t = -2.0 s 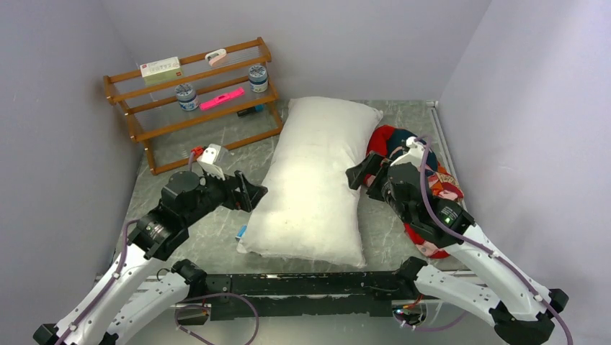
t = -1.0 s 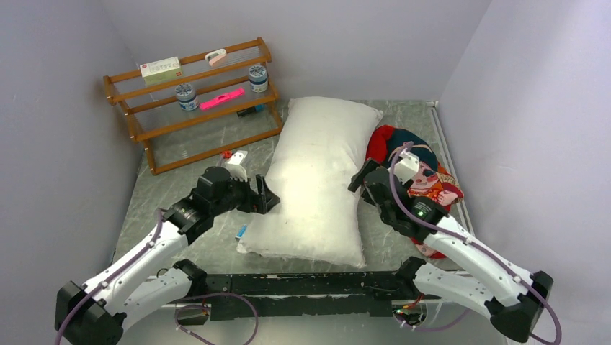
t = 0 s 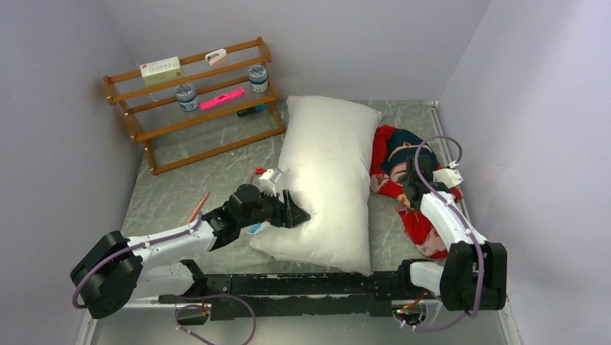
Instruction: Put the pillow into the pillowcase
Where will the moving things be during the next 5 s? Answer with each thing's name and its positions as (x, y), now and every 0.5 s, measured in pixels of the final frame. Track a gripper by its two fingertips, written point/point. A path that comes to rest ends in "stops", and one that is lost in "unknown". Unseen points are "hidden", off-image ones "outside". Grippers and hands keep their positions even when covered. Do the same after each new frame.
red patterned pillowcase: (417, 186) (417, 186) (416, 186) (418, 183) (419, 180) (415, 142) (395, 148) (385, 151) (386, 153) (352, 156) (324, 139)
robot's left gripper: (297, 214)/(310, 217) (286, 204)/(306, 210) (275, 209)/(299, 216) (268, 206)/(293, 212) (296, 213)/(297, 213) (307, 205)/(324, 211) (307, 155)/(328, 173) (346, 157)/(365, 180) (360, 160)/(361, 160) (287, 78)/(288, 78) (239, 51)/(239, 51)
robot's right gripper: (409, 182)/(419, 199) (407, 183)/(416, 208) (404, 188)/(412, 214) (402, 197)/(405, 209) (419, 145)/(419, 145) (412, 44)/(412, 44) (403, 69)/(403, 69) (394, 80)/(394, 80) (392, 84)/(392, 84) (378, 103)/(395, 115) (335, 161)/(348, 160)

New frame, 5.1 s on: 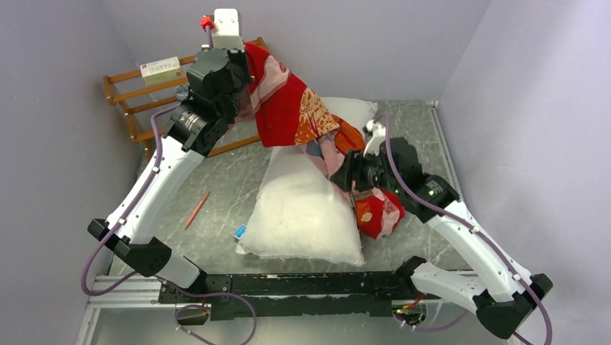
white pillow: (314, 183) (314, 183) (316, 185) (316, 185) (316, 185) (316, 185) (316, 185) (316, 185) (317, 184) (367, 174) (382, 167)
red patterned pillowcase: (318, 135) (314, 132) (313, 101) (223, 124) (263, 179) (267, 170) (270, 175) stops
robot's left gripper: (236, 50)/(237, 50) (235, 51)/(235, 51) (200, 28)/(201, 28) (45, 31)/(46, 31) (167, 99)/(167, 99) (158, 122)/(170, 120) (177, 113)/(208, 108) (278, 154)/(300, 159) (314, 160)/(328, 162) (307, 107)/(307, 107) (289, 102)/(290, 102)
robot's right gripper: (332, 177)/(348, 174) (346, 188)/(348, 188) (408, 117)/(408, 117) (348, 138)/(348, 138) (311, 141)/(311, 141) (329, 104)/(340, 108) (364, 120)/(388, 136) (347, 147)/(366, 161) (348, 152)/(349, 153) (386, 129)/(386, 129) (407, 124)/(407, 124)

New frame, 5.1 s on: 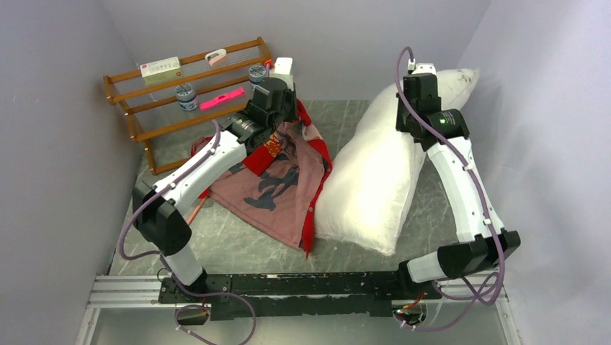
white pillow: (386, 166) (387, 182) (389, 183) (387, 176) (384, 156) (409, 124) (407, 142) (414, 145) stops
robot's left gripper: (296, 104)/(296, 104) (313, 114)/(313, 114) (308, 125)/(308, 125) (308, 126)/(308, 126) (304, 120)/(304, 120) (307, 117)/(308, 117) (288, 129)/(305, 133) (282, 207)/(292, 209) (309, 235)/(315, 237) (312, 206)/(323, 211) (311, 184)/(330, 193)
robot's right gripper: (408, 121)/(408, 121) (406, 134)/(438, 145) (393, 107)/(413, 127) (409, 129)/(424, 140) (406, 103)/(406, 103) (415, 86)/(415, 86) (427, 107)/(427, 107) (433, 113)/(433, 113) (433, 115)/(433, 115) (433, 117)/(433, 117) (437, 118)/(437, 118)

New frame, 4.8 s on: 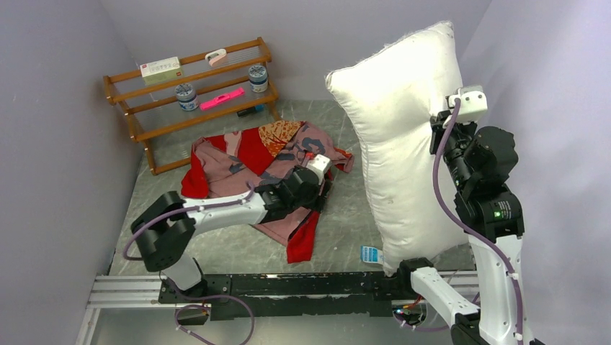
white pillow: (414, 145) (417, 144) (417, 144) (414, 145) (402, 155) (387, 166) (361, 182) (351, 181) (351, 184) stops
red patterned pillowcase: (267, 180) (267, 180) (267, 180) (267, 180) (266, 181) (264, 182) (258, 179) stops
robot's left gripper: (307, 189)/(325, 198) (311, 183)/(328, 191) (310, 183)/(324, 190) (316, 177)/(316, 177) (298, 152)/(298, 152) (292, 146)/(292, 146) (284, 137)/(284, 137) (279, 136)/(279, 136) (279, 132)/(279, 132) (281, 128)/(281, 128) (259, 135)/(276, 135)
robot's right gripper: (436, 117)/(436, 117) (439, 118)/(439, 118) (440, 118)/(440, 118) (438, 119)/(438, 119) (414, 134)/(414, 134) (392, 152)/(392, 152) (371, 186)/(371, 186) (357, 157)/(377, 144) (311, 125)/(334, 111) (313, 151)/(313, 151) (313, 156)/(334, 138)

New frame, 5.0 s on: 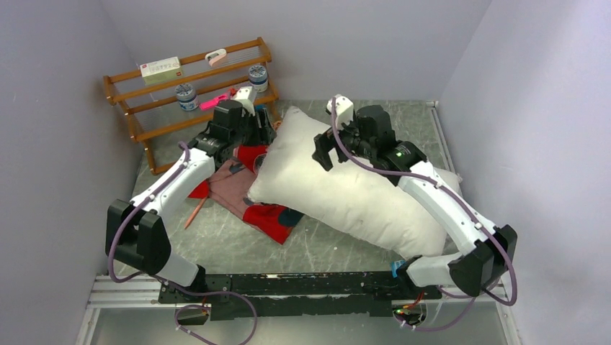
white pillow: (351, 188) (351, 189) (358, 185) (368, 177) (371, 175) (371, 175) (371, 179) (367, 184) (366, 207) (362, 210) (364, 201)
red patterned pillowcase: (255, 177) (255, 179) (255, 179) (255, 179) (255, 179) (255, 179) (255, 179) (254, 178) (249, 167) stops
robot's left gripper: (259, 135)/(276, 135) (242, 161)/(260, 157) (245, 156)/(261, 157) (253, 154)/(268, 159) (257, 151)/(268, 158) (264, 154)/(272, 159) (265, 154)/(270, 158) (267, 154)/(267, 154) (269, 103)/(269, 103) (277, 116)/(277, 116) (265, 109)/(265, 109)
robot's right gripper: (313, 156)/(334, 139) (293, 156)/(299, 147) (322, 145)/(322, 145) (358, 139)/(358, 139) (359, 140)/(359, 140) (360, 141)/(360, 141) (360, 145)/(360, 145) (352, 155)/(352, 155) (332, 189)/(332, 189) (317, 193)/(317, 193) (327, 168)/(327, 168)

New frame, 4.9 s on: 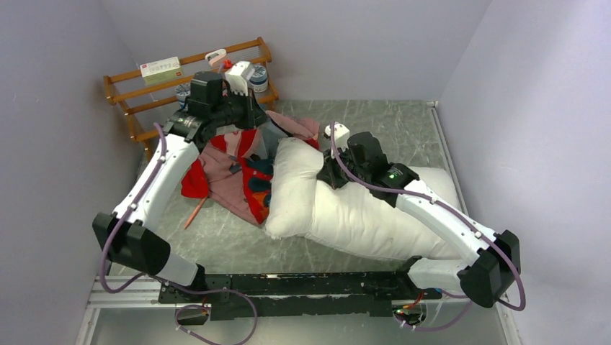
white pillow: (362, 204) (372, 194) (365, 200) (368, 196) (373, 192) (373, 192) (368, 194) (368, 194) (371, 191) (375, 188) (377, 186)
red patterned pillowcase: (247, 166) (250, 156) (248, 162) (250, 163) (254, 163) (257, 164) (256, 166) (256, 166) (256, 165) (258, 163) (262, 163)
robot's left gripper: (269, 118)/(269, 118) (259, 104)/(259, 104) (274, 119)/(274, 119) (274, 131)/(274, 131) (283, 163)/(283, 163) (295, 158)/(295, 158) (292, 165)/(292, 165) (290, 163)/(290, 163) (287, 154)/(287, 154) (291, 153)/(291, 153) (270, 161)/(283, 163)
robot's right gripper: (320, 175)/(320, 175) (343, 158)/(343, 158) (315, 182)/(315, 182) (329, 153)/(329, 153) (333, 149)/(333, 149) (335, 138)/(335, 138) (307, 162)/(331, 143) (299, 199)/(312, 171) (306, 166)/(306, 165) (315, 157)/(315, 157) (318, 151)/(318, 151)

